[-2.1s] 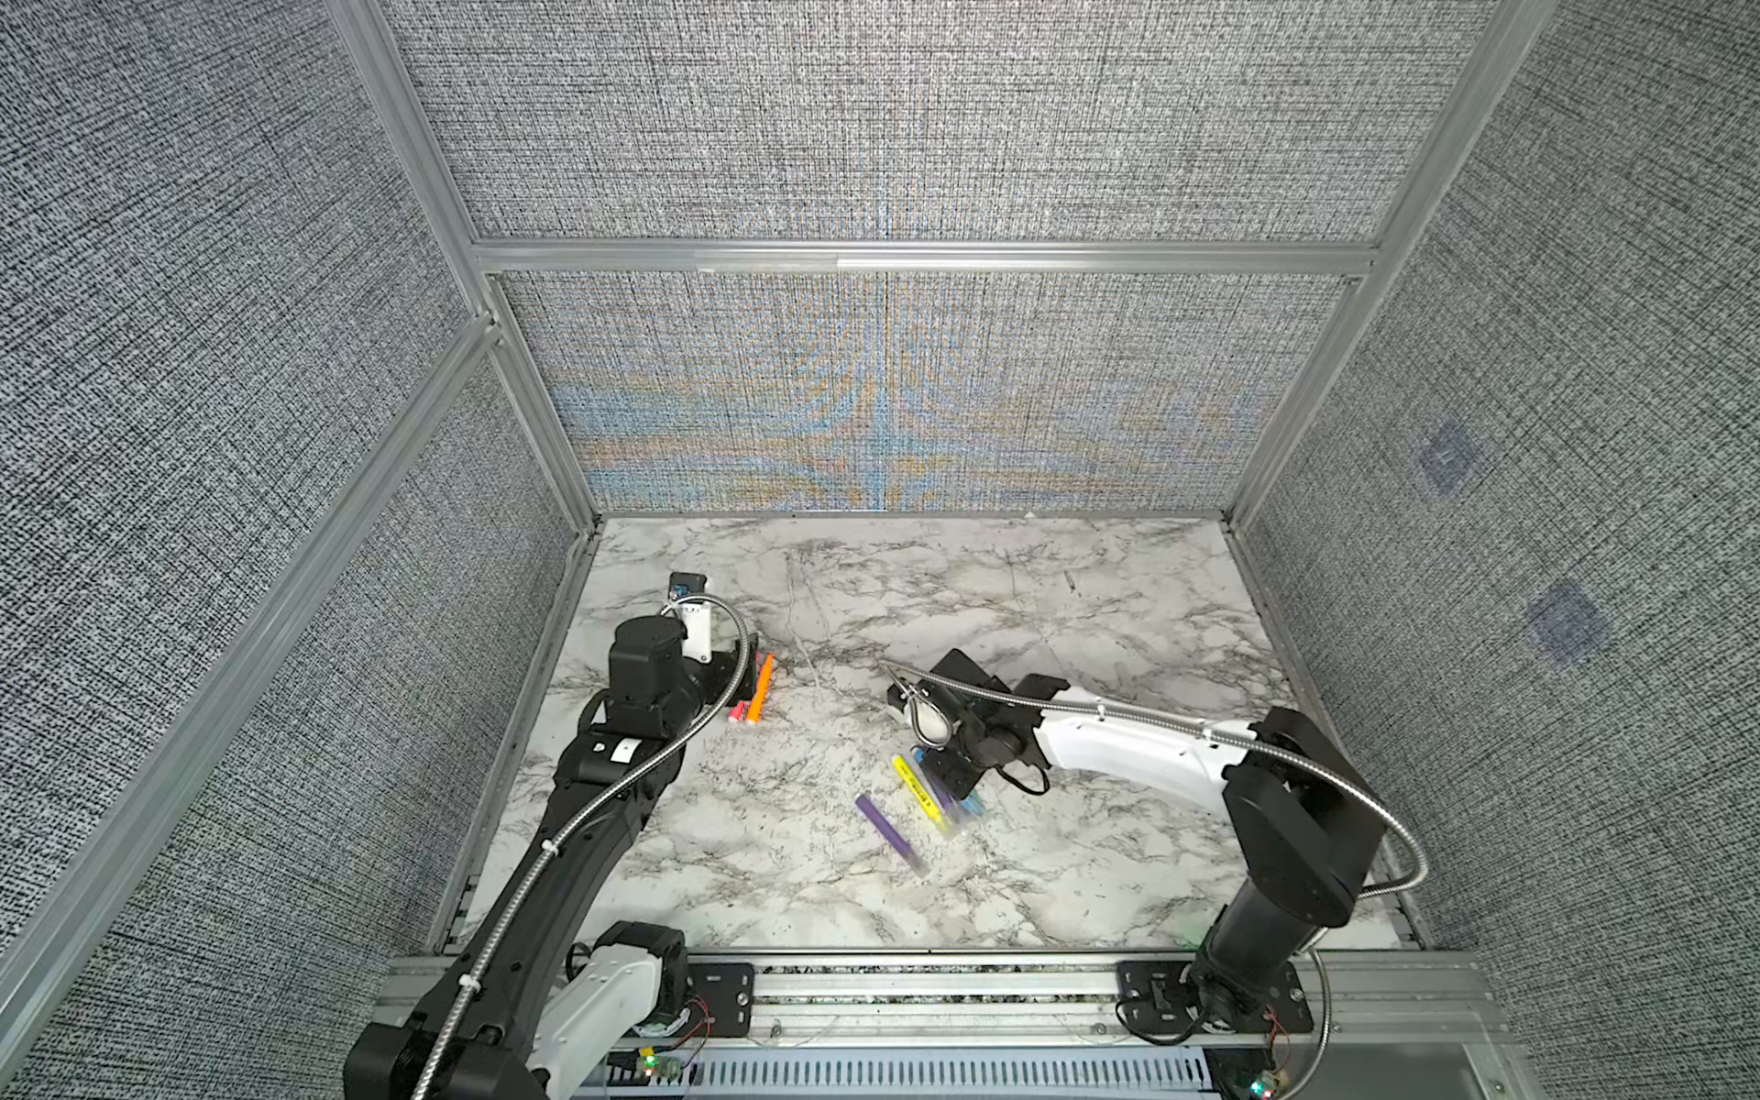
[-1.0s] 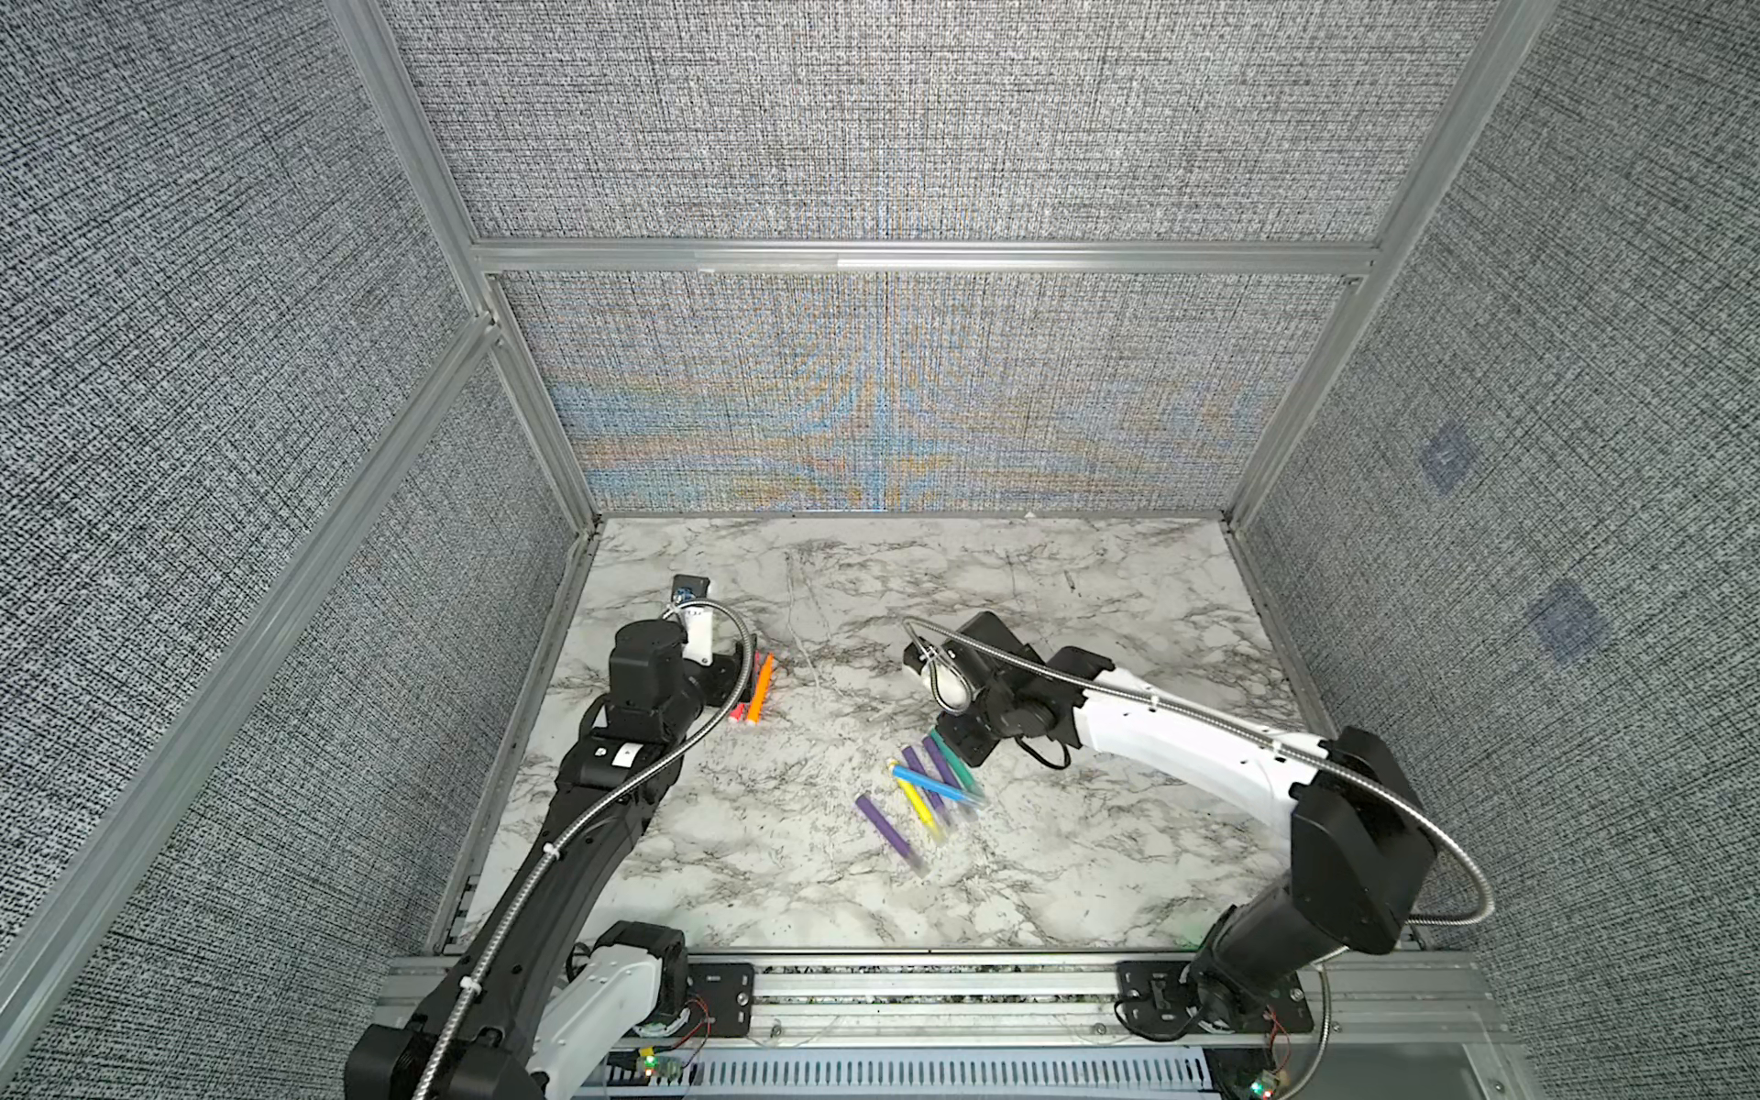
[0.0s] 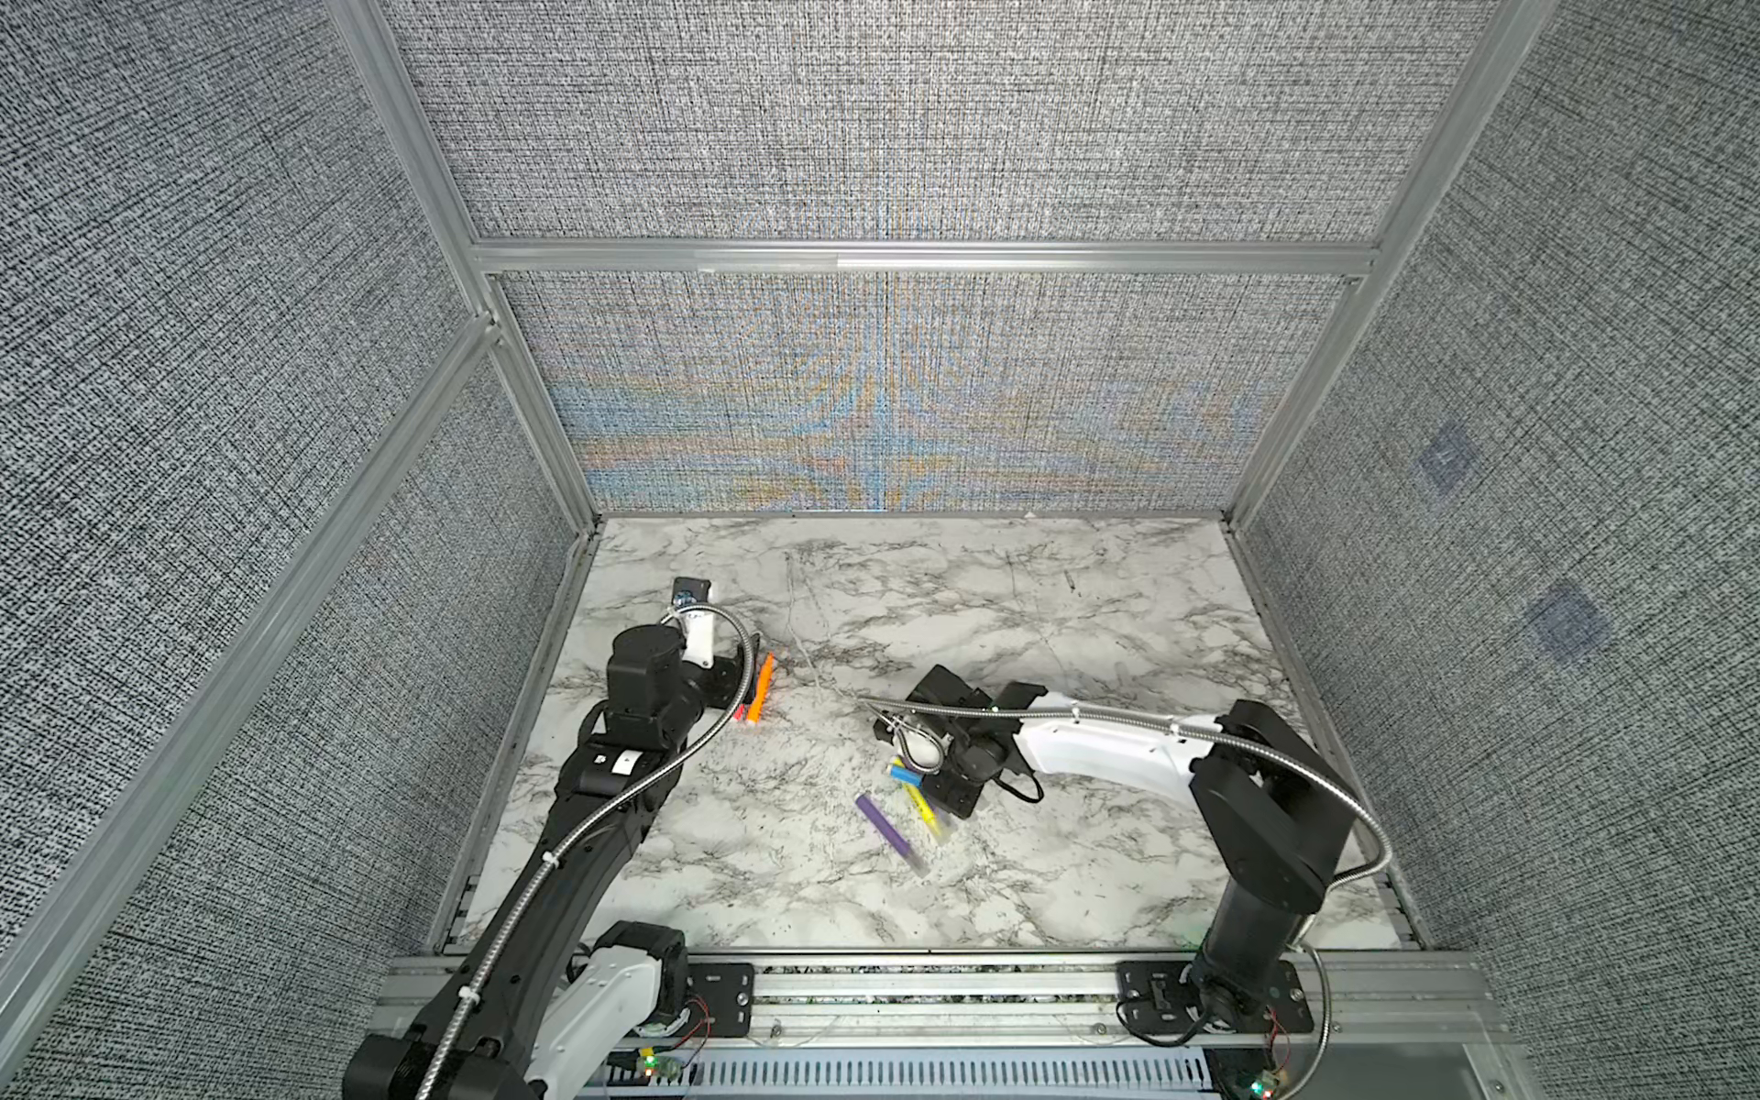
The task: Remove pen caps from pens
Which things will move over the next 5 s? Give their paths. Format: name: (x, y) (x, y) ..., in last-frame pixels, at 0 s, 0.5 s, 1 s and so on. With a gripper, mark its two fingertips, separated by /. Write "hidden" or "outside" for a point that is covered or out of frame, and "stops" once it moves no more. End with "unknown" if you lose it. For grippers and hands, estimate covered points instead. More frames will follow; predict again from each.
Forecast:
blue pen: (927, 784) (932, 759) (942, 713) (952, 667) (957, 618) (975, 604) (1010, 643) (1014, 671) (1017, 679) (998, 680) (945, 679)
clear cap of blue pen: hidden hidden hidden (957, 701) (958, 671) (982, 659) (1033, 692) (1043, 716) (1051, 726) (1031, 725) (979, 701)
left gripper: (709, 641)/(756, 643) (727, 640)/(775, 648) (759, 638)/(809, 657) (792, 636)/(843, 666) (835, 622)/(875, 650) (878, 614)/(905, 639) (919, 623)/(937, 647) (970, 632)/(984, 651) (1004, 638)/(1017, 649) (988, 638)/(998, 647) (949, 653)/(961, 663)
right gripper: (927, 795)/(943, 781) (933, 770)/(940, 762) (939, 723)/(944, 722) (944, 675)/(948, 682) (949, 625)/(950, 633) (967, 610)/(968, 618) (1002, 649)/(1005, 657) (1008, 677)/(1011, 685) (1012, 685)/(1015, 693) (1022, 653)/(1026, 667) (1063, 597)/(1045, 626)

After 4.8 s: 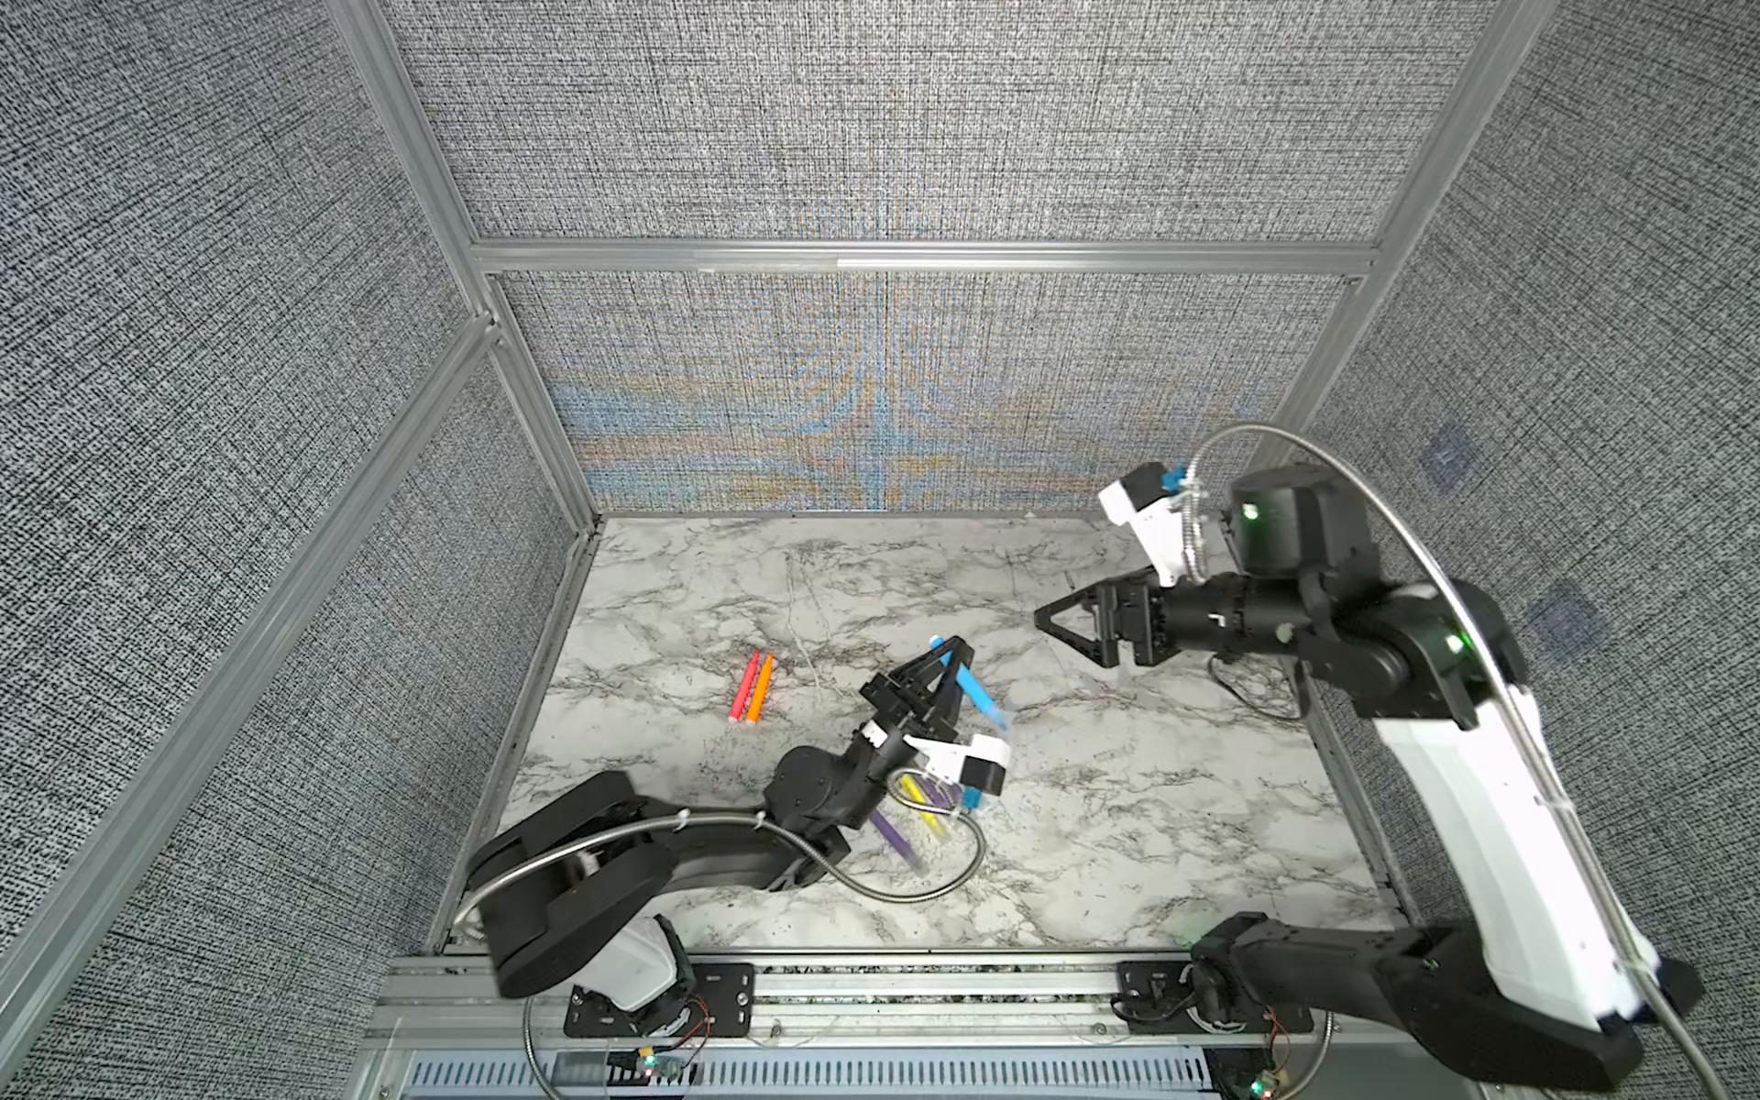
blue pen: (968, 682) (910, 674) (909, 684) (907, 690) (904, 694) (905, 690) hidden hidden hidden hidden hidden
clear cap of blue pen: (1001, 723) (946, 668) (928, 662) (916, 657) (932, 651) (951, 643) hidden hidden hidden hidden hidden
left gripper: (957, 638)/(968, 649) (938, 676)/(951, 685) (929, 693)/(942, 701) (924, 704)/(935, 712) (921, 697)/(932, 707) (899, 685)/(909, 695) (798, 660)/(809, 666) (728, 652)/(739, 655) (718, 674)/(729, 676) (712, 681)/(723, 684) (702, 676)/(719, 679)
right gripper: (1037, 611)/(1039, 624) (1103, 577)/(1053, 630) (1009, 610)/(977, 664) (929, 621)/(913, 674) (928, 633)/(916, 666) (948, 636)/(940, 654) (1024, 626)/(1023, 640) (1076, 630)/(1079, 641) (1078, 650)/(1081, 661) (1077, 655)/(1081, 666) (1072, 666)/(1078, 677)

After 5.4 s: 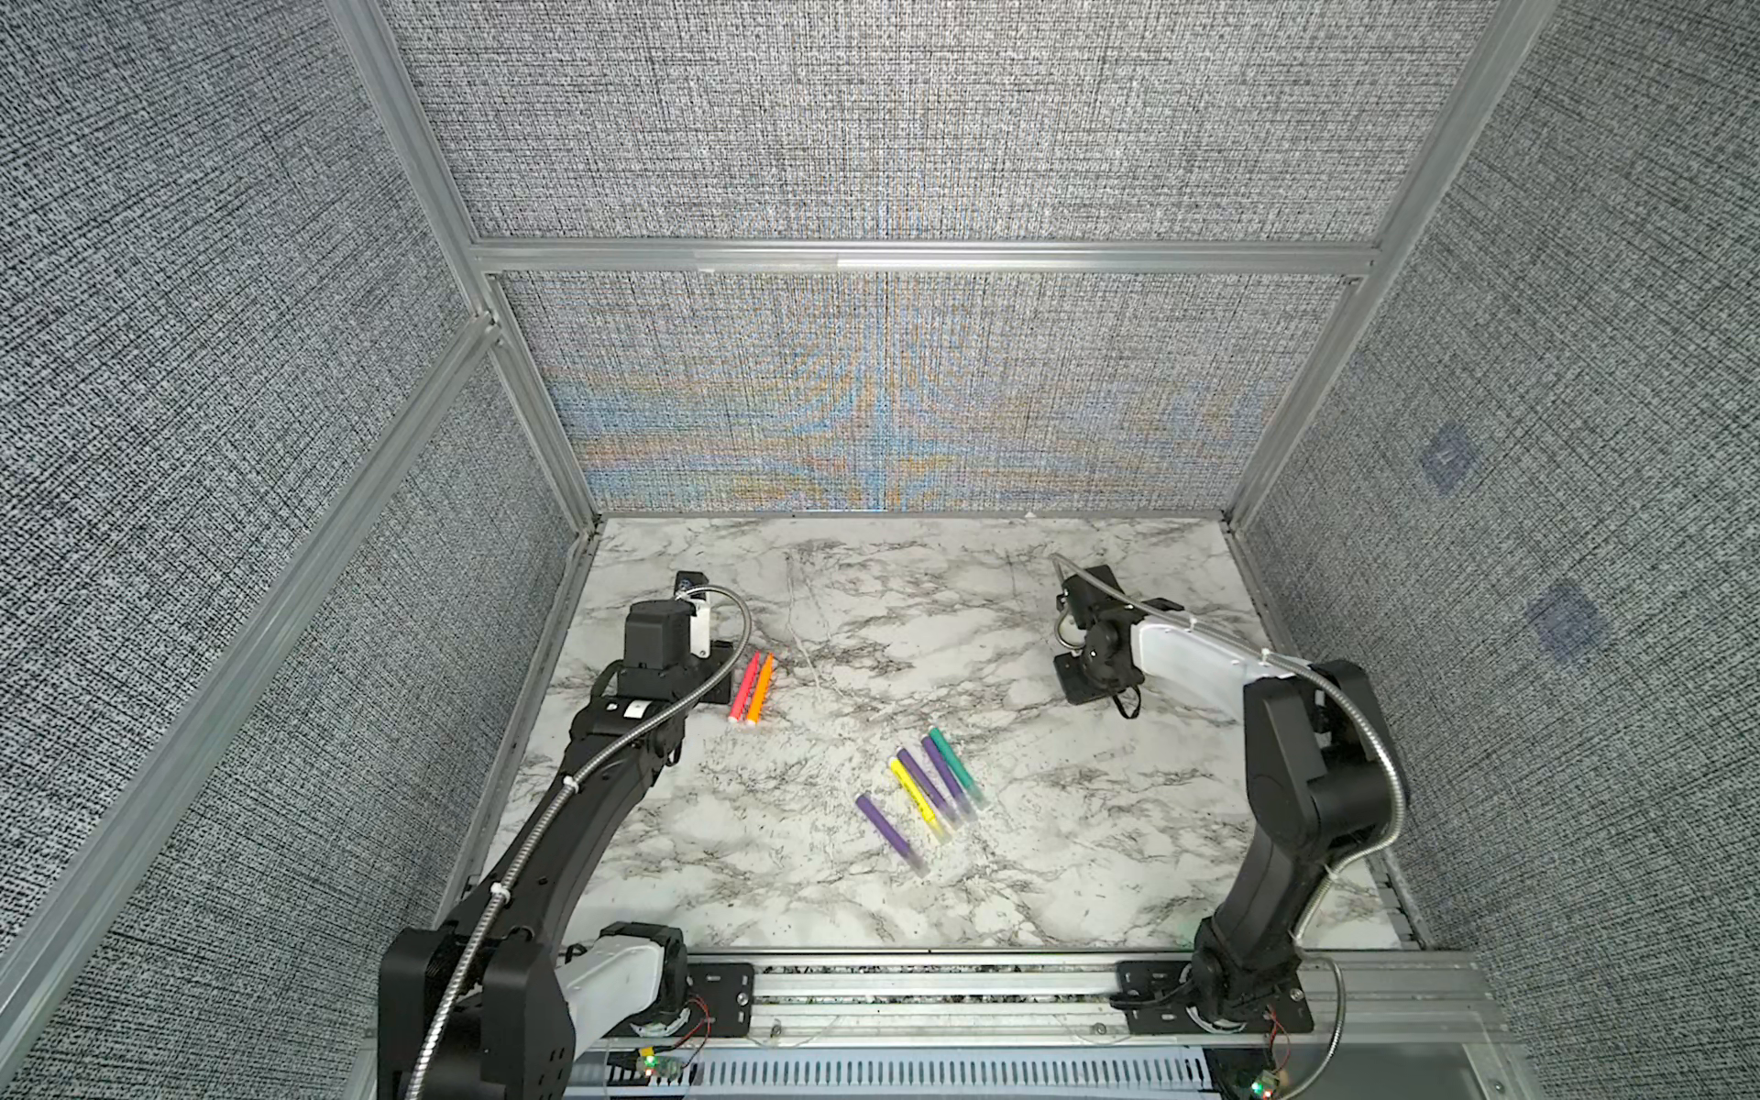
green pen: (951, 764) (951, 764) (951, 764) (951, 764) (951, 764) (951, 764) (993, 696) (989, 657) (954, 666) (930, 677) (925, 686)
clear cap of green pen: (976, 797) (976, 797) (976, 797) (976, 797) (976, 797) (976, 797) hidden (1009, 693) (982, 704) (961, 712) (957, 712)
left gripper: (690, 668)/(723, 671) (698, 654)/(745, 657) (693, 649)/(740, 652) (687, 652)/(734, 654) (687, 652)/(734, 654) (687, 652)/(734, 654) (721, 648)/(768, 654) (788, 644)/(828, 677) (844, 642)/(873, 669) (881, 641)/(900, 658) (897, 643)/(909, 652)
right gripper: (1064, 679)/(1073, 690) (1060, 667)/(1081, 692) (1024, 671)/(1046, 700) (951, 740)/(982, 734) (946, 770)/(971, 759) (951, 770)/(963, 762) (991, 705)/(1002, 699) (986, 668)/(995, 663) (951, 677)/(959, 671) (925, 685)/(933, 681) (915, 685)/(923, 687)

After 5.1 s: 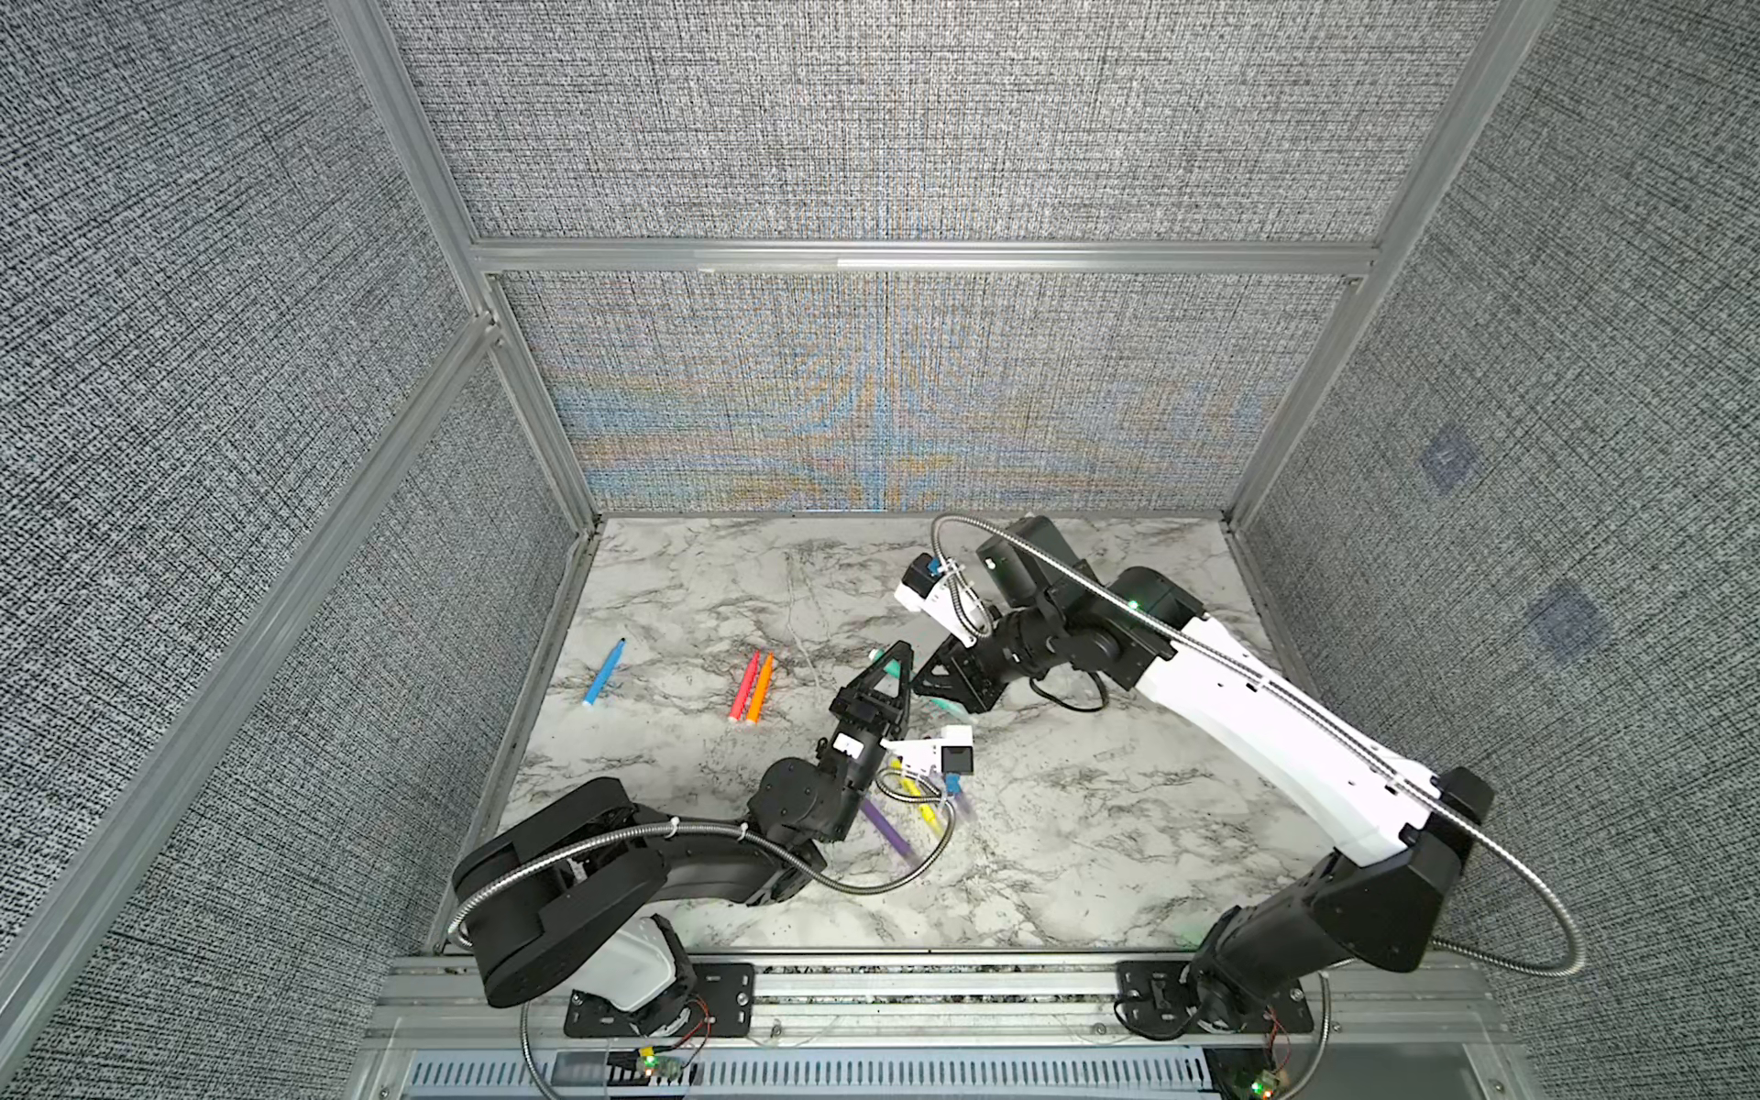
green pen: (924, 687) (894, 682) (860, 699) (862, 701) (857, 699) (853, 698) (850, 701) (860, 693) (874, 682) hidden hidden
clear cap of green pen: (957, 712) (919, 703) (873, 698) (864, 685) (857, 678) (855, 674) (863, 674) (886, 660) (914, 640) hidden hidden
left gripper: (899, 643)/(910, 652) (884, 636)/(897, 652) (897, 681)/(903, 703) (895, 699)/(900, 719) (886, 701)/(893, 718) (879, 701)/(887, 718) (879, 693)/(888, 710) (884, 680)/(894, 699) (889, 666)/(903, 688) (841, 659)/(854, 674) (772, 654)/(784, 660)
right gripper: (913, 685)/(921, 687) (1016, 619)/(989, 652) (1023, 628)/(991, 677) (940, 653)/(919, 714) (889, 647)/(876, 704) (859, 650)/(852, 696) (853, 660)/(849, 682) (874, 651)/(869, 666) (903, 634)/(895, 653) (953, 621)/(950, 651) (1011, 610)/(1016, 653)

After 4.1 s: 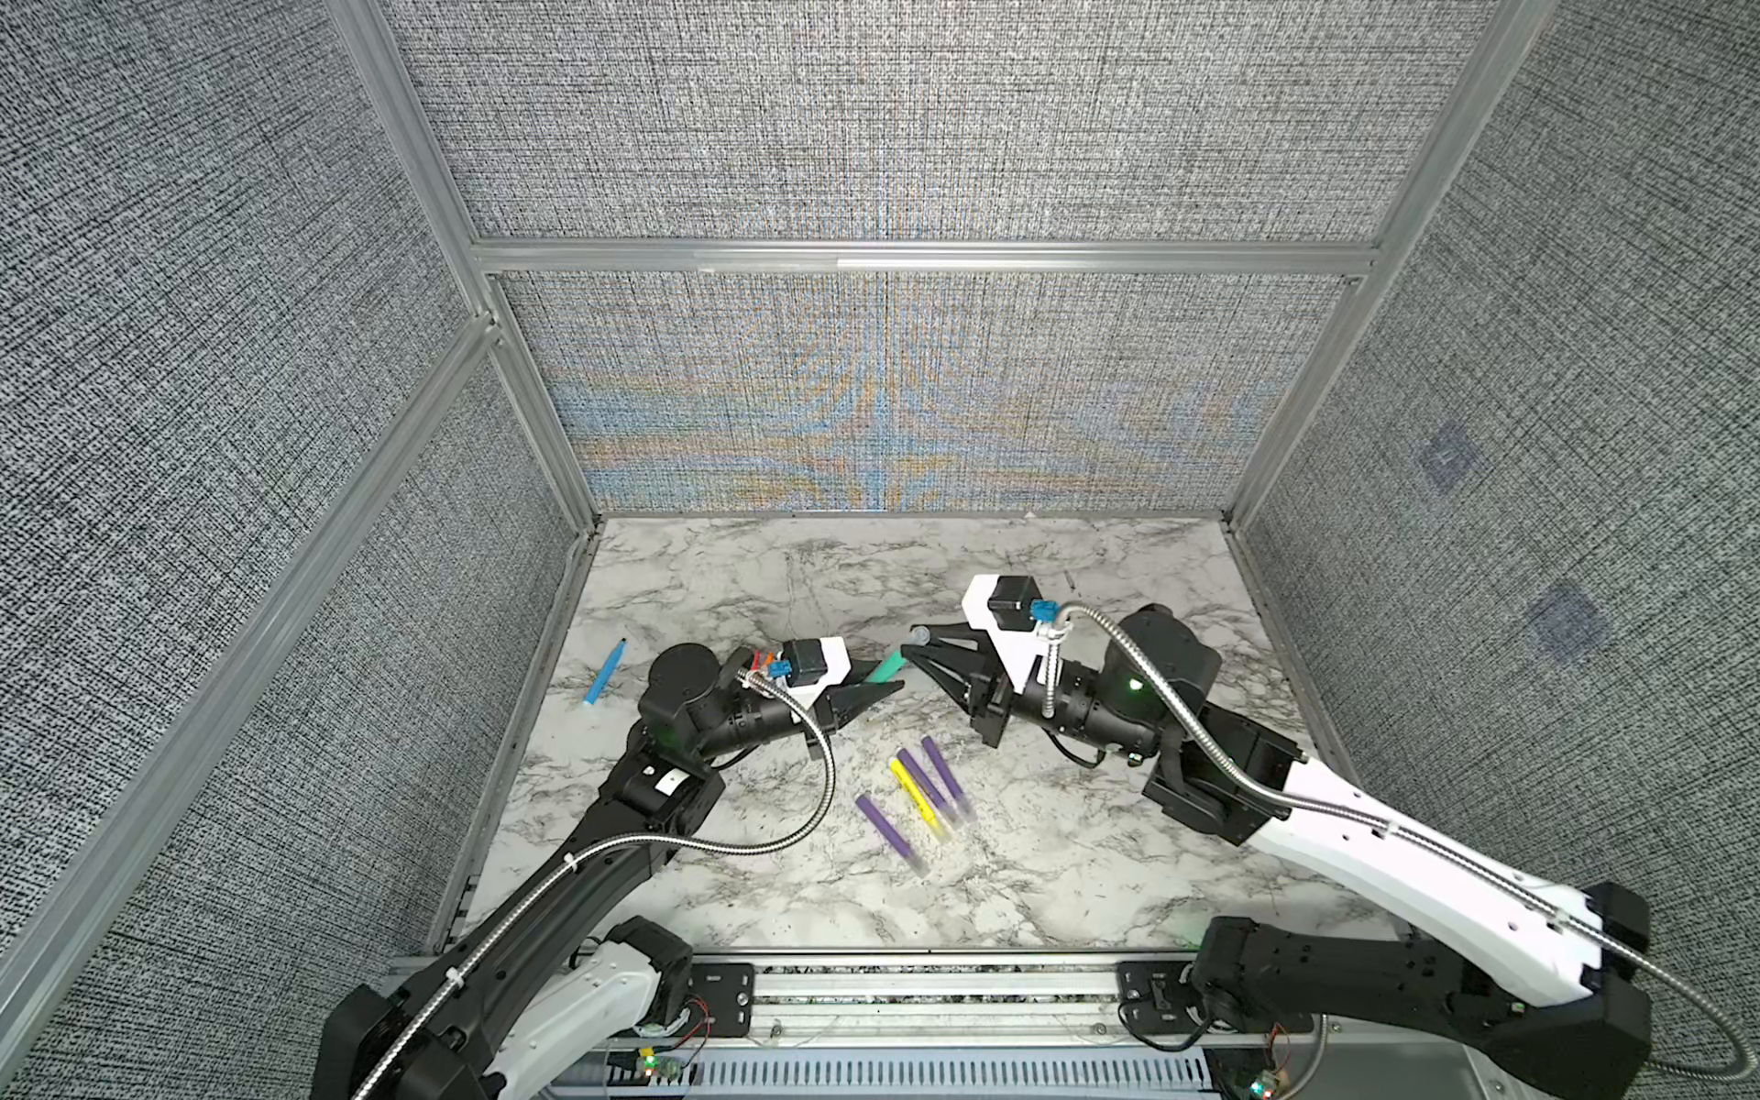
left gripper: (891, 663)/(905, 685) (823, 658)/(835, 671) (754, 652)/(766, 656) (731, 674)/(743, 676) (728, 685)/(740, 687) (721, 679)/(744, 681) (717, 650)/(763, 652) (739, 627)/(784, 639) stops
right gripper: (910, 630)/(902, 649) (968, 618)/(968, 652) (1026, 607)/(1033, 654) (1042, 627)/(1059, 676) (1041, 632)/(1057, 682) (1048, 640)/(1061, 684) (1050, 672)/(1060, 693) (1046, 691)/(1055, 704) (1039, 692)/(1051, 707) (1028, 680)/(1048, 710) (1007, 714)/(1028, 731)

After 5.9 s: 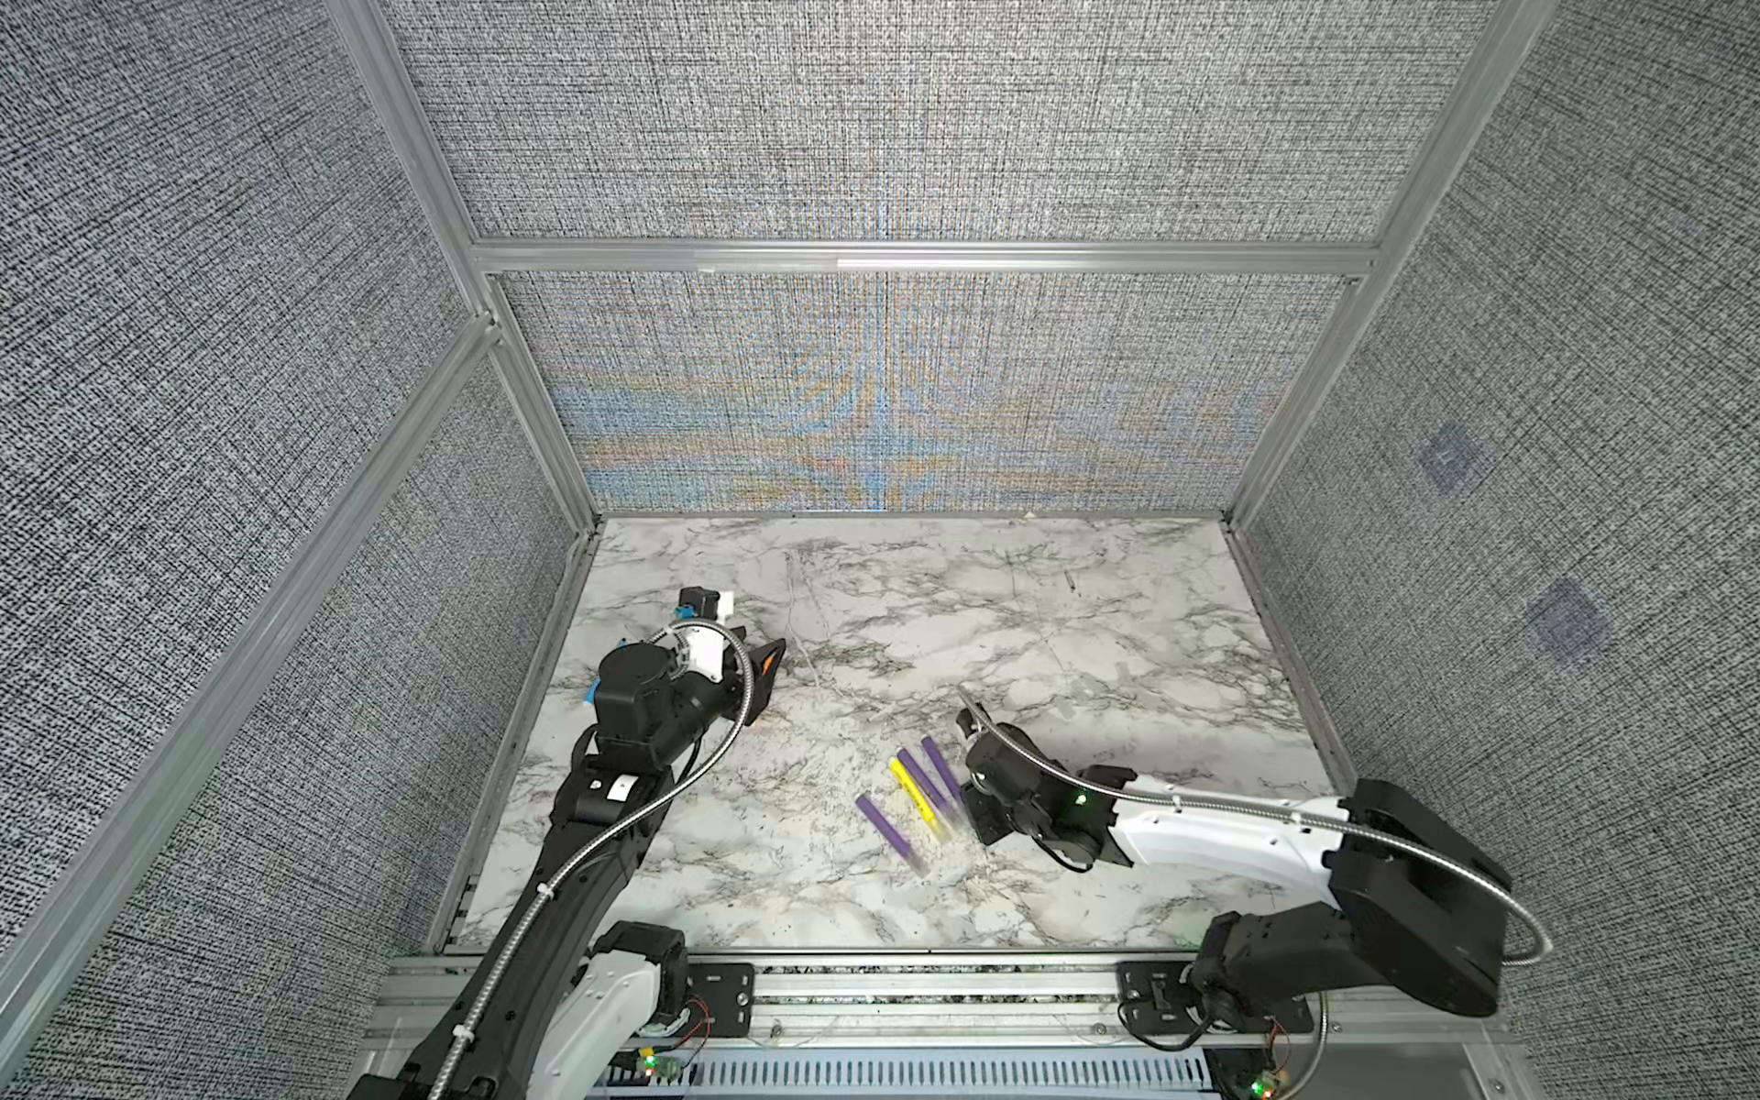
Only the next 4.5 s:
purple pen: (943, 773) (943, 773) (949, 767) (979, 616) (940, 659) (937, 675) (940, 685) stops
left gripper: (740, 630)/(784, 641) (740, 630)/(784, 641) (740, 630)/(784, 641) (828, 652)/(863, 687) (884, 672)/(906, 702) (895, 663)/(912, 686) (904, 657)/(916, 675) stops
right gripper: (968, 811)/(987, 792) (951, 800)/(968, 786) (954, 789)/(965, 784) (993, 654)/(1001, 646) (954, 681)/(962, 672) (949, 692)/(957, 684) (956, 702)/(962, 694) stops

